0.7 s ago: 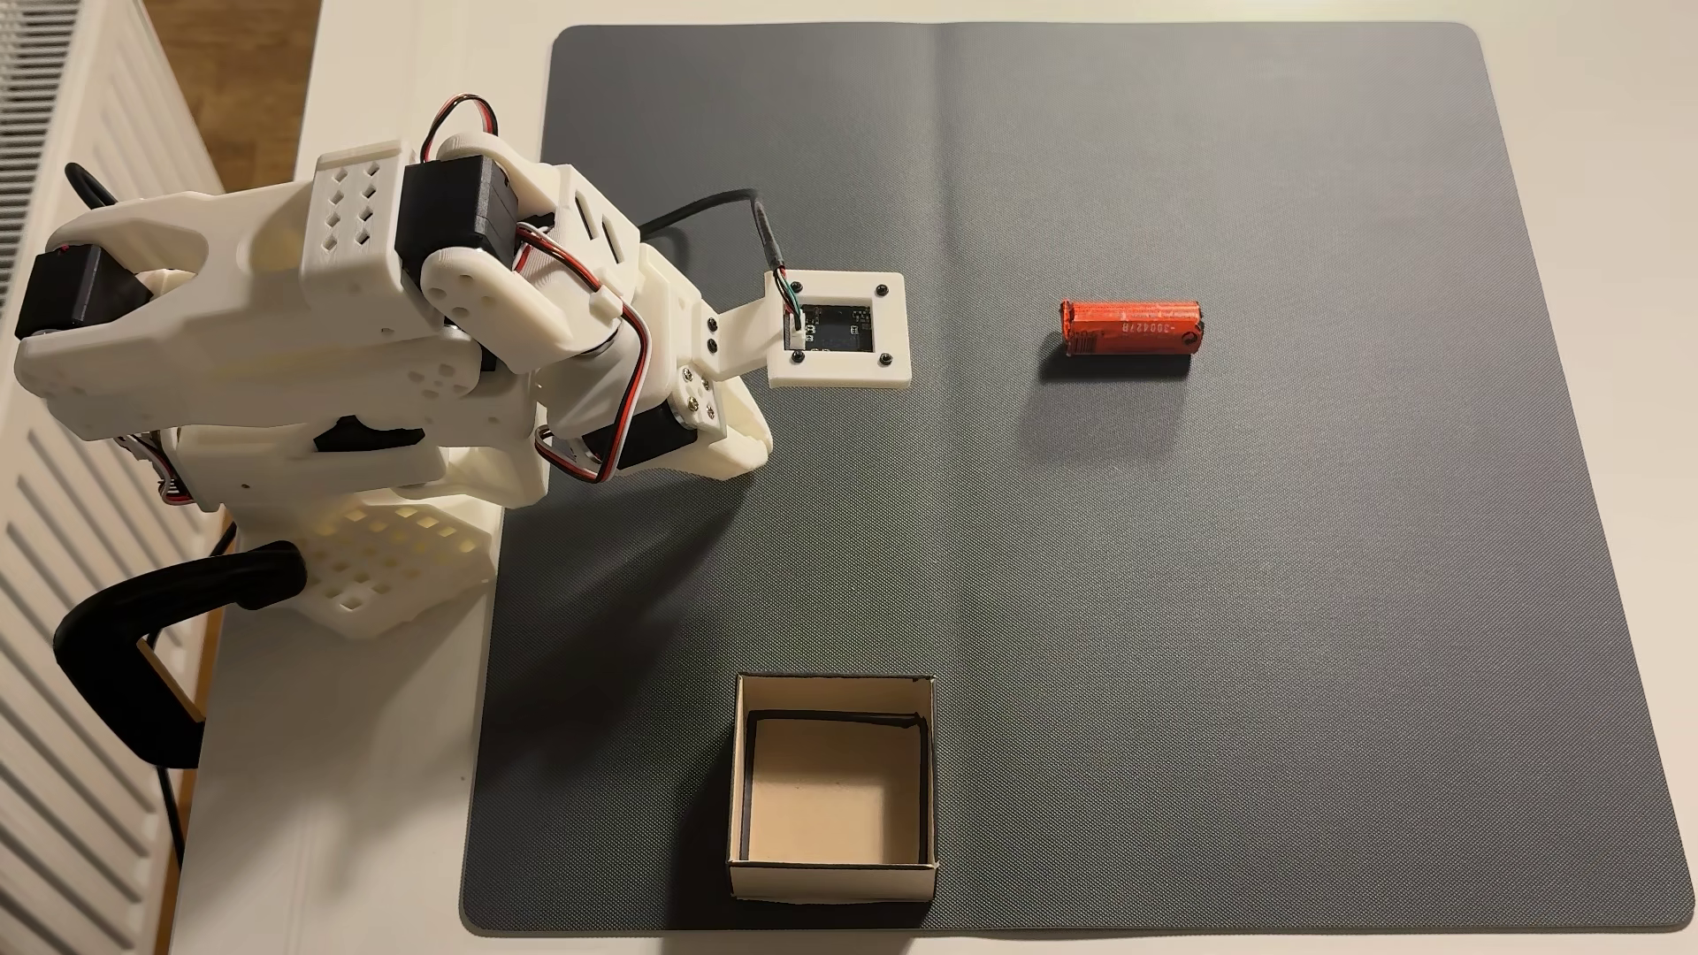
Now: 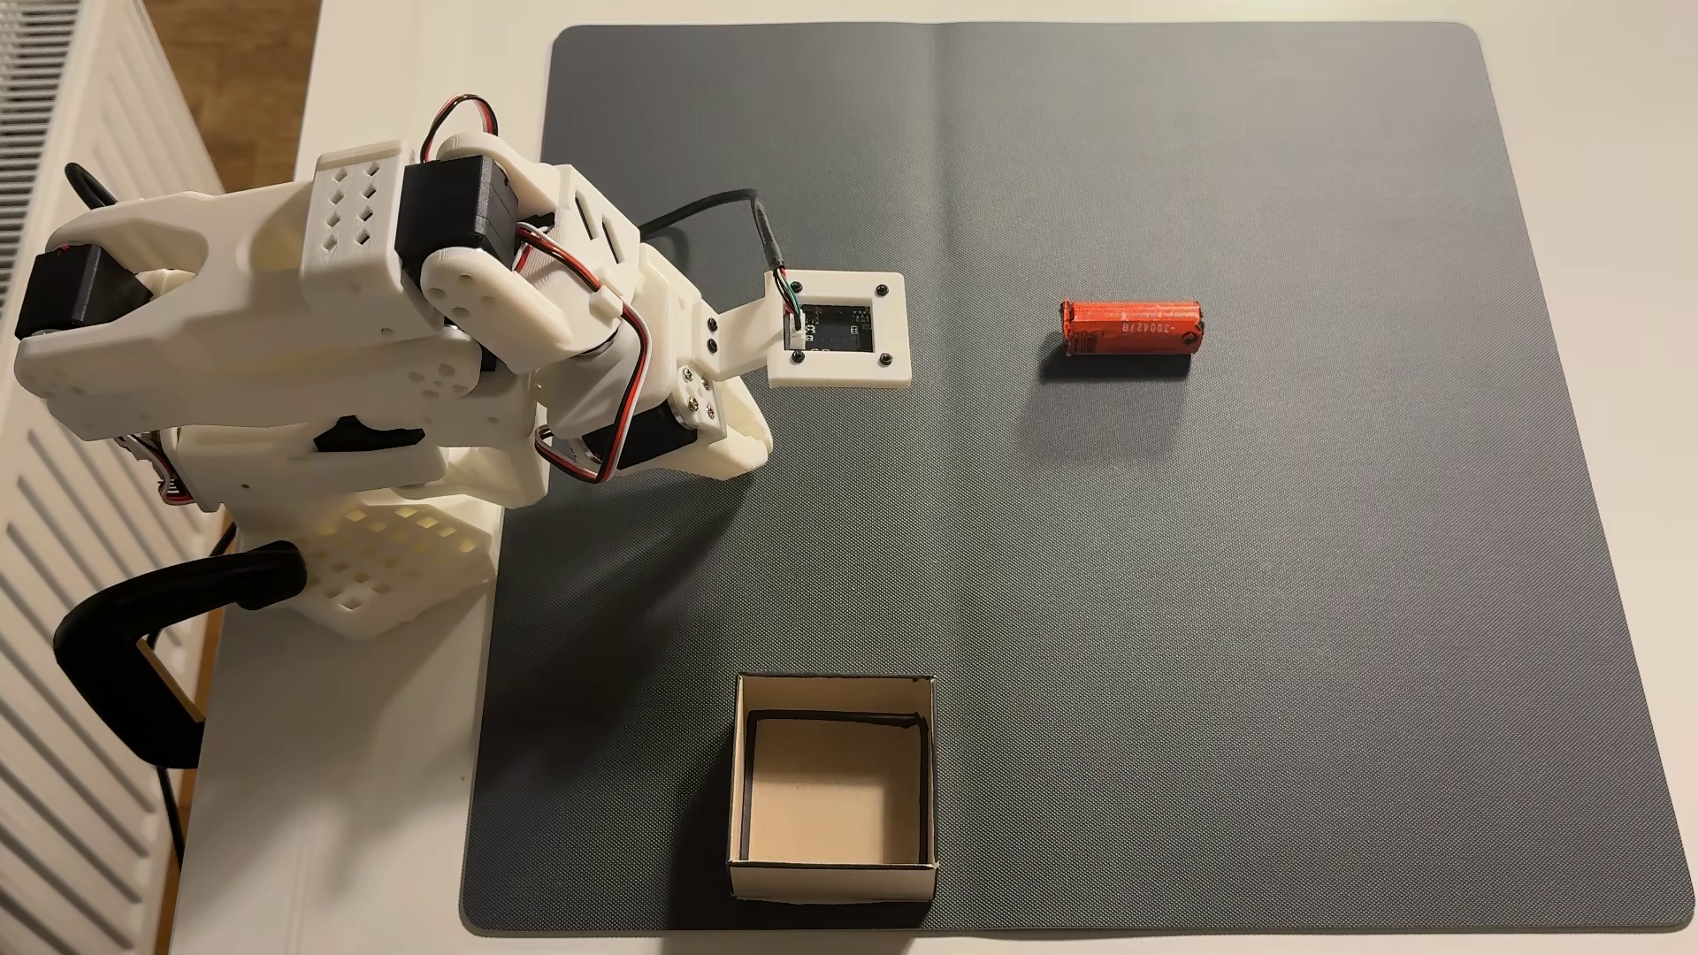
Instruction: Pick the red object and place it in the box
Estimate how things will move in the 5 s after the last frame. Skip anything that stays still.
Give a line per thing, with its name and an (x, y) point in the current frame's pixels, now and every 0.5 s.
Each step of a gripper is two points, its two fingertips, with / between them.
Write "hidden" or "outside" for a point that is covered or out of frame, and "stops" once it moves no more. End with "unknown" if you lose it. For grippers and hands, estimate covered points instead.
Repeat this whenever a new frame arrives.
red cylindrical battery: (1130, 329) (1130, 329) (1130, 329) (1130, 329) (1130, 329) (1130, 329) (1130, 329) (1130, 329) (1130, 329) (1072, 340) (1013, 350)
small open cardboard box: (833, 788) (833, 788) (833, 788) (833, 788) (833, 788) (833, 788) (833, 788) (833, 788) (833, 788) (843, 770) (853, 752)
dark grey desk mat: (1051, 477) (1051, 477) (1051, 477) (1051, 477) (1051, 477) (1051, 477) (1051, 477) (1051, 477) (1051, 477) (1049, 460) (1047, 442)
gripper: (812, 469)/(812, 469) (812, 469)/(812, 469) (812, 469)/(812, 469) (839, 419)/(839, 419) (928, 308)/(928, 308) (1077, 288)/(1031, 302) (1158, 312)/(1083, 329) (1166, 348)/(1089, 362) (1178, 344)/(1104, 359) (1171, 330)/(1141, 336) (1156, 263)/(1125, 274)

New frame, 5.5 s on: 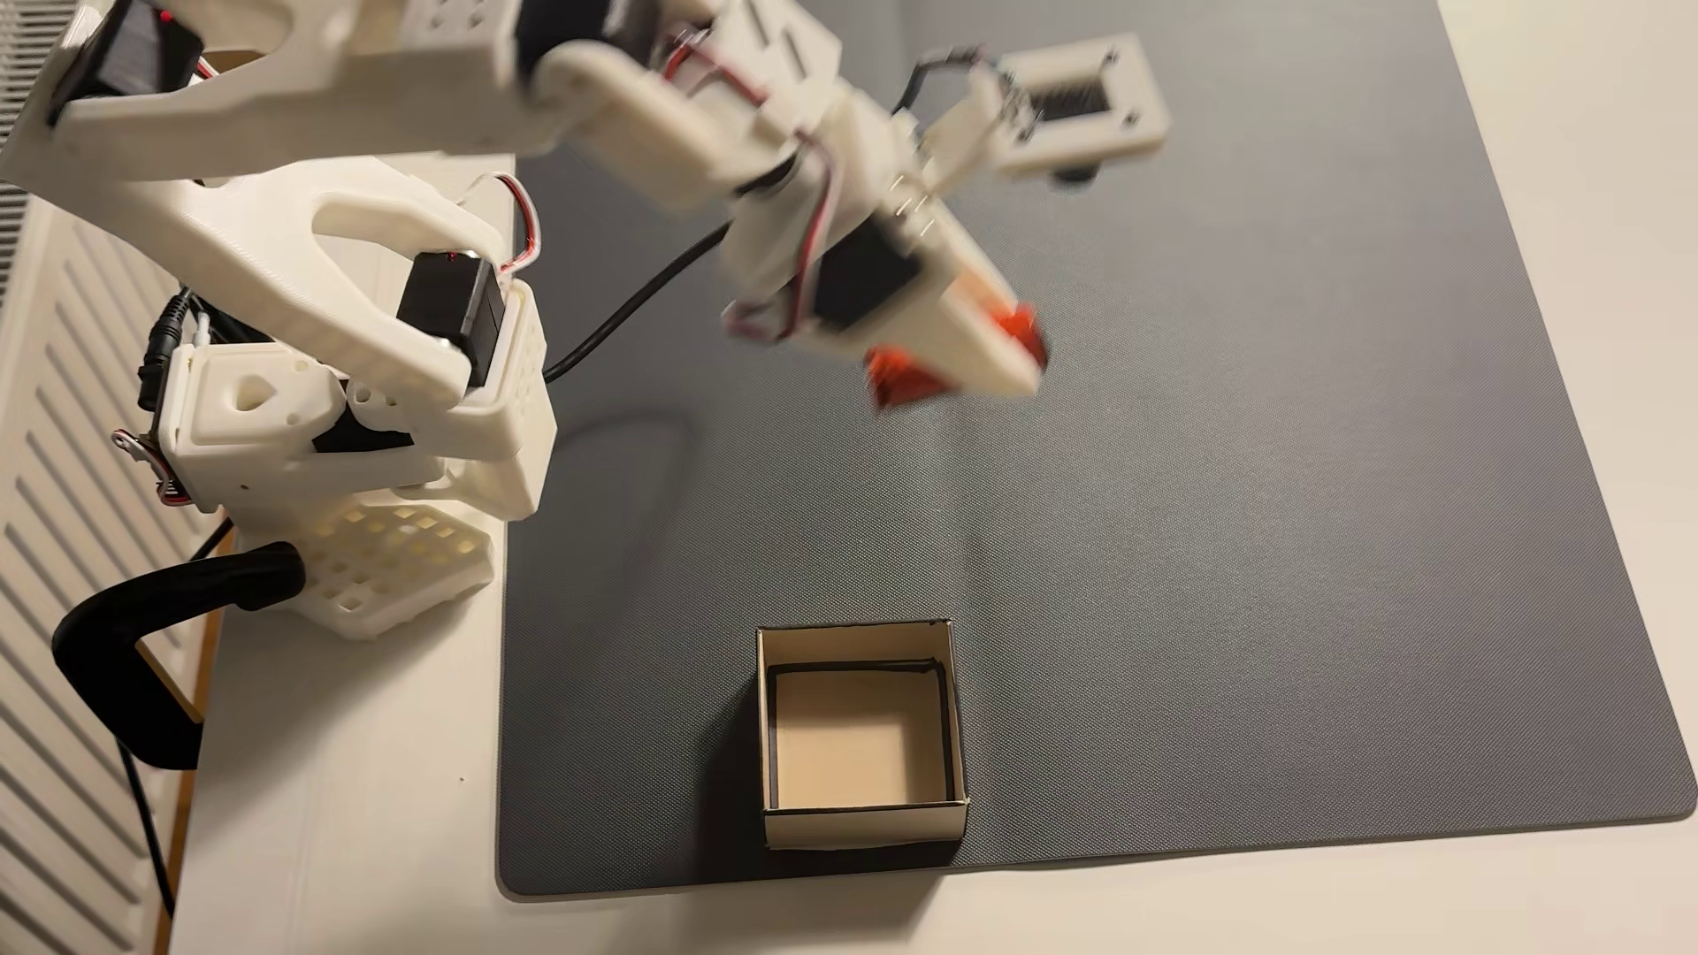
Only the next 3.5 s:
red cylindrical battery: (955, 361) (893, 499) (842, 614) (842, 633) (845, 664) (851, 679) stops
gripper: (1064, 364)/(1033, 381) (954, 577)/(930, 588) (935, 634)/(912, 643) (949, 629)/(926, 639) (943, 640)/(910, 655) (983, 558)/(958, 566) (948, 337)/(948, 337) (900, 443)/(900, 443)

